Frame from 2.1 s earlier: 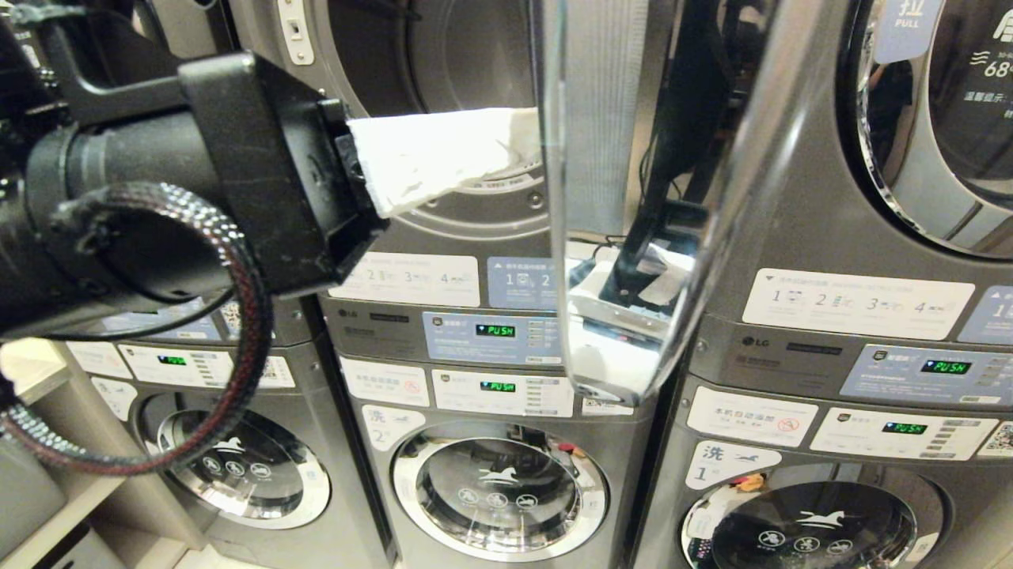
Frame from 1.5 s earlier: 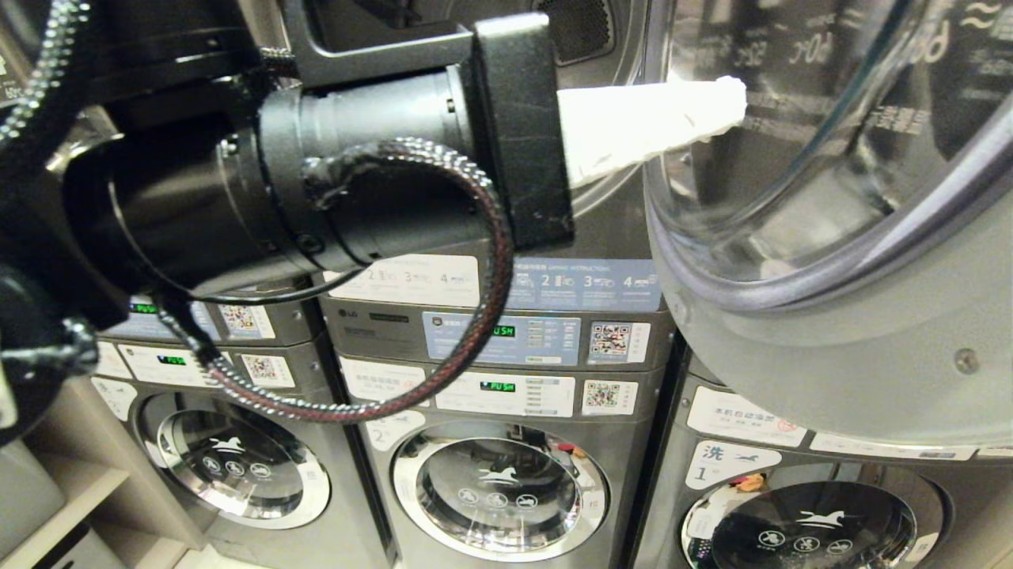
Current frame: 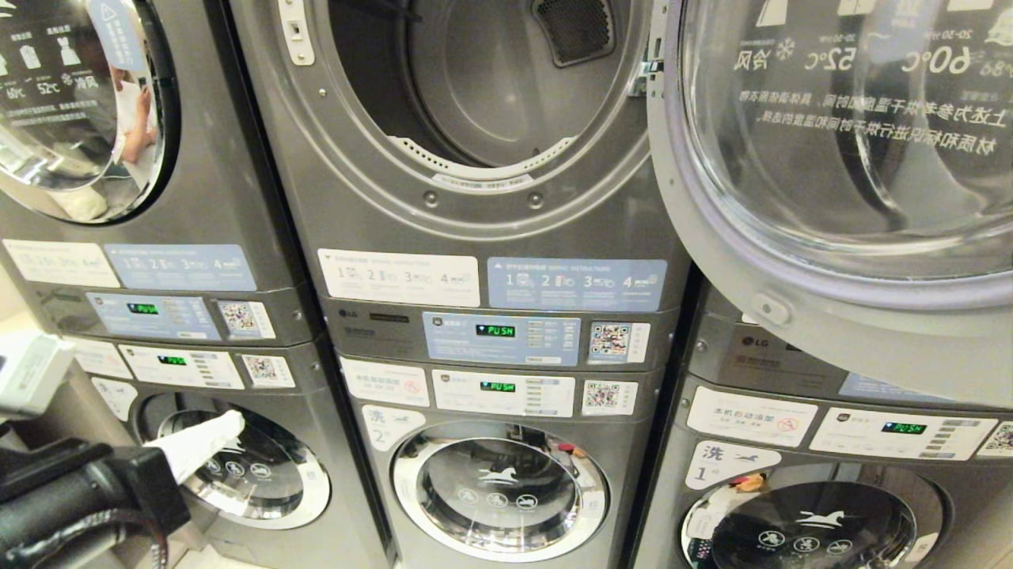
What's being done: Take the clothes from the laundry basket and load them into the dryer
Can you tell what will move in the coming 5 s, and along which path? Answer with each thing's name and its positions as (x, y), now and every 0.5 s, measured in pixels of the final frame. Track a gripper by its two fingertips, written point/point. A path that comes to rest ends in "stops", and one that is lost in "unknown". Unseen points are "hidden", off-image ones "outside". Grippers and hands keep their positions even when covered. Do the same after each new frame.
round dryer door: (902, 92) (902, 92) (903, 89) (908, 80) (911, 70) stops
robot's left gripper: (249, 420)/(252, 420) (157, 509)/(160, 508) (123, 546)/(126, 545) (105, 567)/(109, 567) outside outside outside outside outside outside outside

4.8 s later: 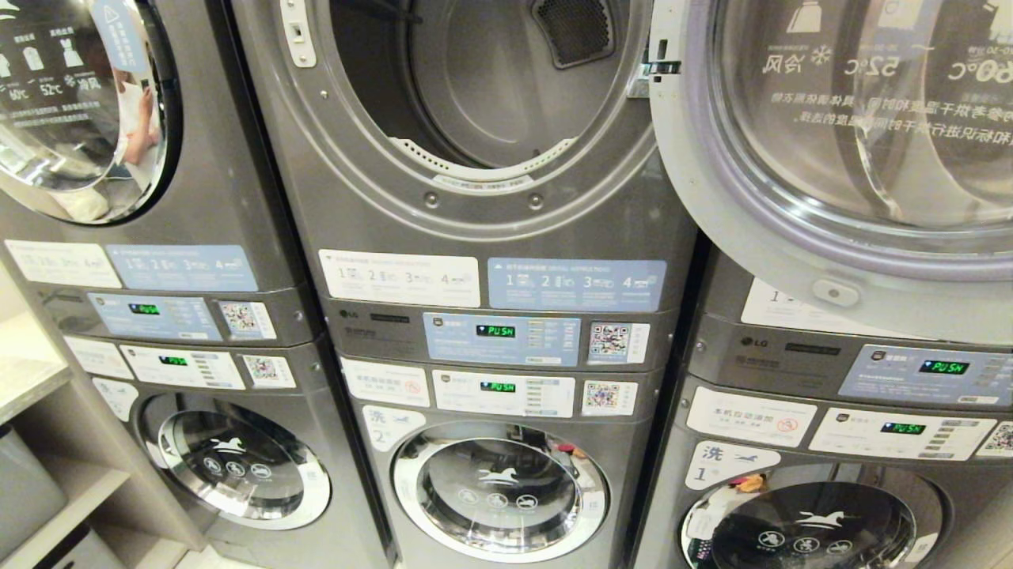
round dryer door: (912, 63) (912, 63) (912, 63) (912, 63) (914, 58) (917, 51) (920, 43) (923, 33) (926, 24) (929, 19) (932, 13)

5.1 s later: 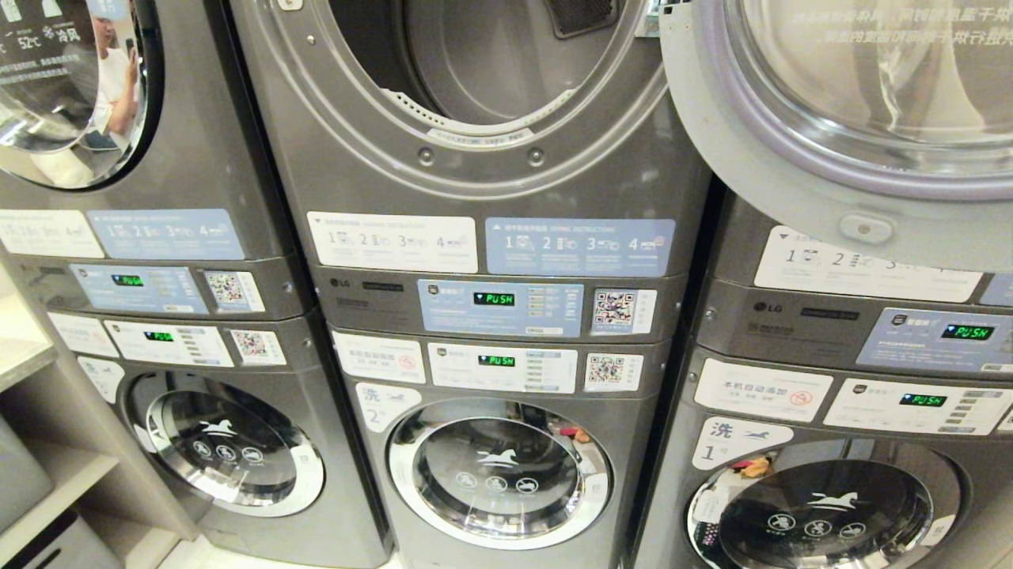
round dryer door: (934, 11) (941, 8) (948, 5) (959, 2) hidden hidden hidden hidden hidden hidden hidden

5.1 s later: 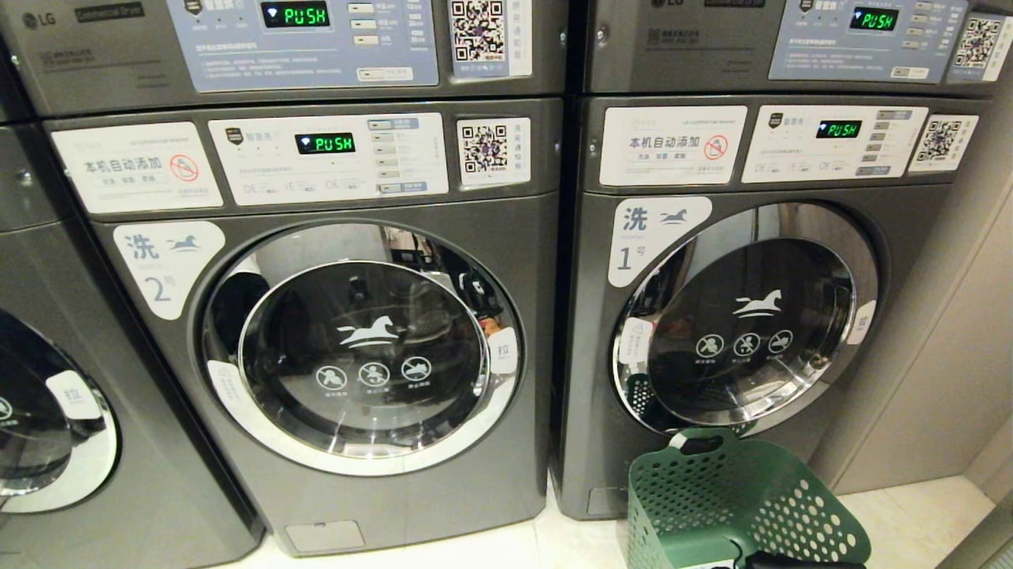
black garment: (787, 564) (787, 566) (788, 560) (787, 550) (789, 537) (797, 524) (806, 513) (816, 502) (829, 491) stops
robot's right gripper: outside outside outside outside outside outside outside outside outside outside (958, 549)/(992, 551)

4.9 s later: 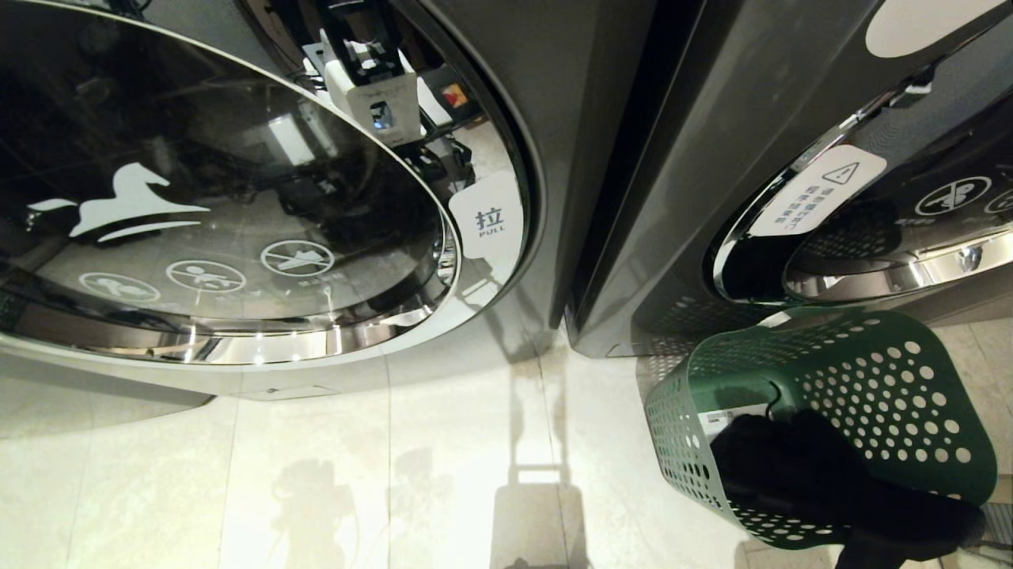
black garment: (833, 488) (833, 488) (833, 488) (833, 488) (833, 488) (833, 488) (835, 488) (841, 485) (842, 483) (844, 480) (856, 482)
robot's right gripper: (976, 552)/(1000, 552) (875, 524)/(952, 535) (796, 458)/(873, 470) (788, 466)/(865, 470) (793, 490)/(869, 496) (833, 497)/(836, 497) (832, 486)/(835, 486) (845, 460)/(848, 461) (889, 463)/(893, 463) (925, 451)/(929, 451) (1002, 481)/(1007, 481)

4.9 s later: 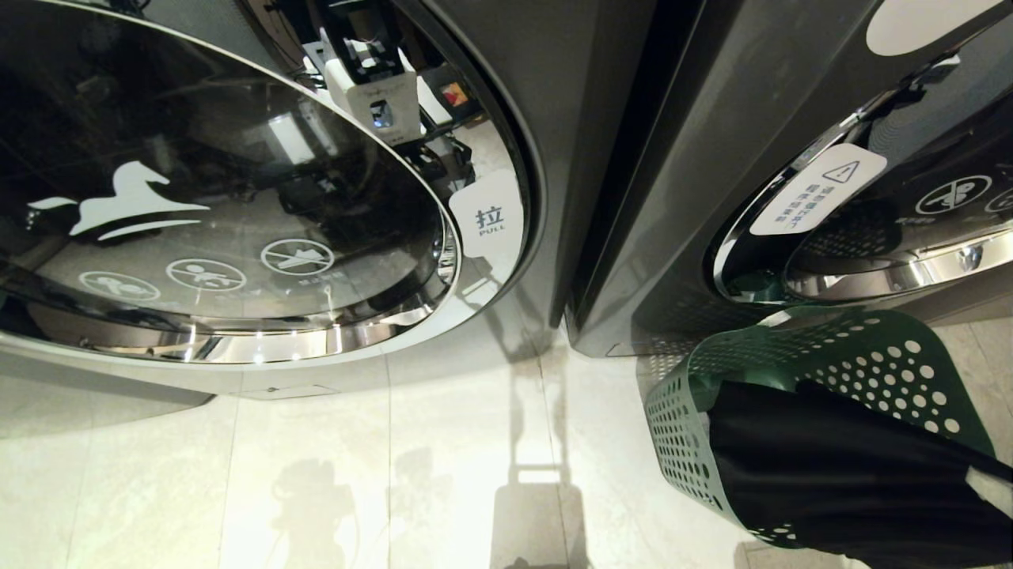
black garment: (855, 479) (861, 503) (860, 507) (858, 509) (855, 510) (855, 511) (848, 513) (840, 520) (835, 528) (834, 539) hidden
robot's right gripper: (988, 469)/(993, 469) outside outside outside outside stops

